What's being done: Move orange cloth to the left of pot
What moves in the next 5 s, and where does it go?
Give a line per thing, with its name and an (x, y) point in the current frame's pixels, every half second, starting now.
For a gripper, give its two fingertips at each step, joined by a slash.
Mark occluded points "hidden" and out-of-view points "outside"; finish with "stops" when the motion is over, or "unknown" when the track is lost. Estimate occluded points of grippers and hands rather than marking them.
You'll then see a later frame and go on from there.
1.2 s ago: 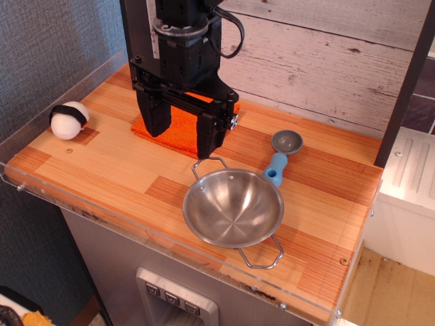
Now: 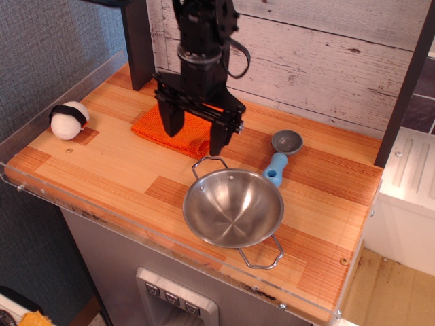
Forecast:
orange cloth: (186, 121) (186, 121) (186, 121) (186, 121) (186, 121) (183, 128) (168, 151) (152, 175) (141, 188) stops
black robot gripper: (173, 135)/(215, 155) (163, 123)/(202, 135) (156, 117)/(193, 127) (156, 118)/(192, 129) (157, 121)/(192, 131) (152, 128)/(188, 139) (138, 147)/(173, 163) (115, 175)/(151, 192) (102, 175)/(142, 193) (114, 132)/(157, 150) (122, 105)/(165, 124)

